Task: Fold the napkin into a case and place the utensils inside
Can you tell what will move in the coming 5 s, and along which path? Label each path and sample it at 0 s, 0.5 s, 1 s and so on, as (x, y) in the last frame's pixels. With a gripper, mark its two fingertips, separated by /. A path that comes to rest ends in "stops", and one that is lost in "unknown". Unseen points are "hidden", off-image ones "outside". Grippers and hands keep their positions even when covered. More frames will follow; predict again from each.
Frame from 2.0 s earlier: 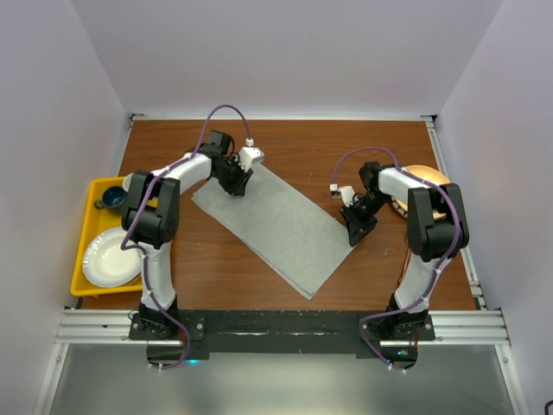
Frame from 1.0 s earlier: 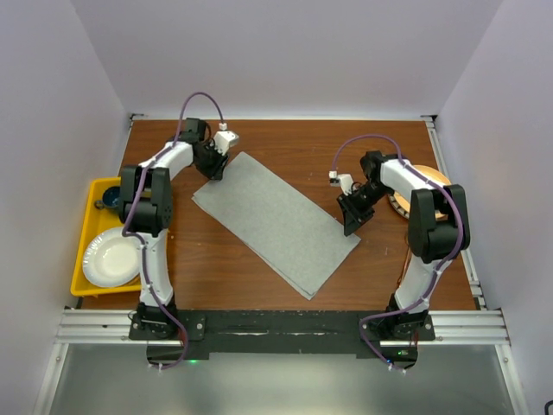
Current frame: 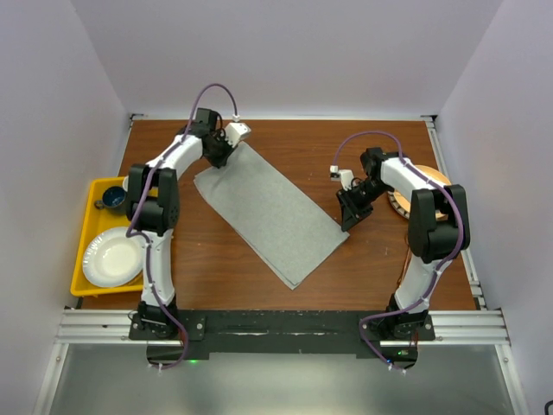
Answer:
grey cloth napkin: (270, 214) (280, 227) (290, 239) (292, 237) (292, 235) (286, 230) stops
robot's left gripper: (225, 163)/(225, 163) (256, 186)/(256, 186) (292, 233)/(292, 233) (309, 238)/(310, 239) (280, 217)/(288, 224) (264, 214)/(269, 218) (264, 197)/(270, 205) (270, 215)/(276, 225) (269, 217)/(276, 227) (272, 228)/(273, 231) (262, 239)/(263, 249)
robot's right gripper: (342, 230)/(345, 229) (344, 229)/(347, 228) (353, 221)/(356, 220) (354, 221)/(359, 220) (343, 218)/(352, 215) (329, 231)/(335, 230) (320, 225)/(330, 224) (325, 226)/(330, 226) stops

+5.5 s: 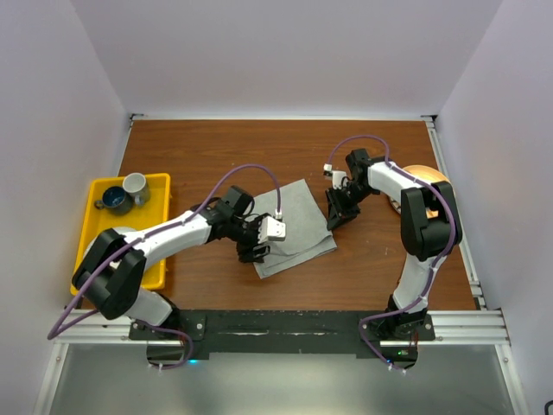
robot's left gripper: (265, 242)/(264, 261) (261, 257)/(258, 266) (267, 237)/(265, 257) (273, 248)/(273, 263) (274, 254)/(273, 268) (272, 257)/(272, 265) (271, 261)/(271, 261) (272, 256)/(272, 256) (270, 266)/(270, 266) (269, 265)/(268, 276) (268, 232)/(270, 240)
robot's right gripper: (328, 229)/(332, 228) (329, 229)/(332, 228) (329, 229)/(332, 229) (328, 229)/(333, 229) (327, 230)/(333, 229) (324, 231)/(329, 231) (326, 230)/(326, 230) (329, 230)/(329, 230) (329, 239)/(329, 239) (328, 241)/(333, 241) (320, 214)/(323, 213)

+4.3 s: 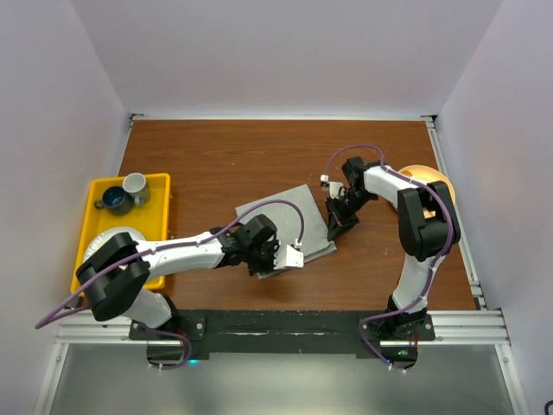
robot's left gripper: (271, 267)/(271, 268) (265, 238)/(267, 251) (272, 235)/(275, 239) (267, 237)/(270, 239) (268, 184)/(278, 196) (273, 198)/(285, 194) (267, 201)/(276, 195) (262, 201)/(272, 194) stops
robot's right gripper: (329, 240)/(329, 240) (328, 222)/(335, 220) (322, 242)/(325, 242) (322, 255)/(325, 255) (294, 182)/(309, 180) (284, 183)/(298, 192) (287, 190)/(298, 199) (293, 185)/(304, 195) (284, 212)/(295, 223) (297, 210)/(306, 223) (290, 237)/(302, 247)

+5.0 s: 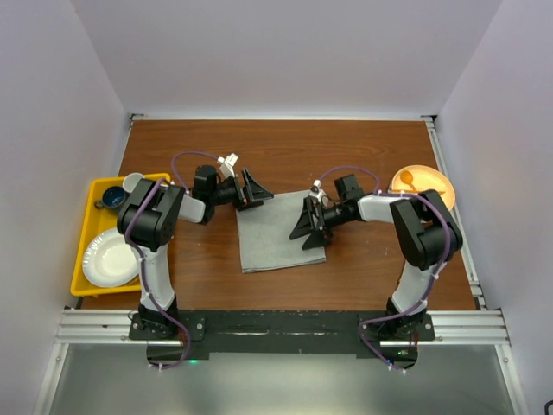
robot's left gripper: (261, 202)/(272, 195) (259, 207)/(270, 200) (276, 192)/(286, 189) (269, 201)/(280, 193) (258, 200)/(268, 194) (248, 213)/(260, 207) (237, 209)/(253, 219) (271, 259)/(270, 270) (283, 277)/(280, 286) (283, 280)/(281, 288) (286, 282)/(286, 282)
robot's right gripper: (290, 237)/(302, 247) (303, 235)/(314, 245) (299, 241)/(309, 244) (303, 247)/(313, 255) (307, 244)/(316, 249) (314, 242)/(324, 250) (308, 220)/(318, 219) (294, 218)/(299, 215) (298, 228)/(303, 226) stops

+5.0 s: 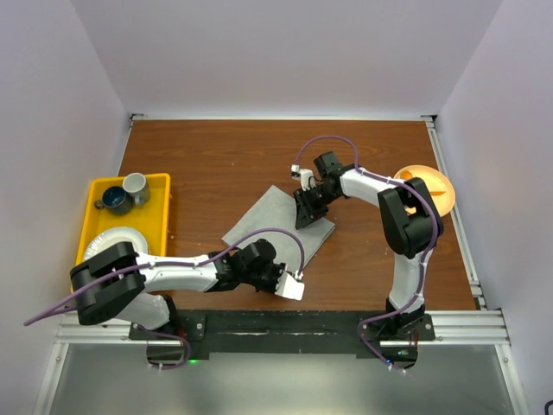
robot's left gripper: (286, 282)/(286, 282) (289, 249)/(289, 249) (282, 207)/(282, 207) (279, 194)/(279, 194) (277, 190)/(277, 190) (275, 190)/(275, 190) (248, 153)/(261, 172) (257, 219)/(266, 218) (260, 230)/(269, 224) (258, 238)/(265, 232) (254, 229)/(262, 227)
robot's right gripper: (296, 228)/(301, 226) (294, 229)/(300, 226) (306, 201)/(319, 199) (304, 203)/(317, 201) (307, 206)/(317, 204) (308, 208)/(317, 206) (308, 198)/(317, 195) (276, 209)/(287, 209) (277, 226)/(289, 228) (287, 228)/(296, 233) (284, 227)/(293, 231)

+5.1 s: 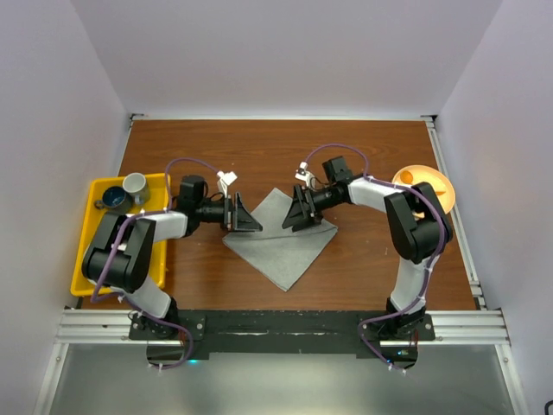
robot's left gripper: (254, 229)/(262, 228) (246, 237)/(254, 232) (246, 237)/(253, 232) (255, 229)/(264, 233) (265, 238)/(267, 237) (253, 240)/(254, 240) (251, 215)/(256, 217) (240, 222)/(247, 226) (259, 187)/(266, 195) (275, 200)/(279, 205) (282, 205)/(282, 205)
robot's right gripper: (283, 226)/(292, 230) (287, 233)/(296, 237) (299, 233)/(308, 239) (292, 224)/(298, 226) (273, 234)/(275, 235) (283, 238)/(285, 238) (300, 212)/(303, 211) (306, 244)/(309, 243) (293, 218)/(300, 216) (295, 199)/(310, 197) (295, 199)/(307, 197)

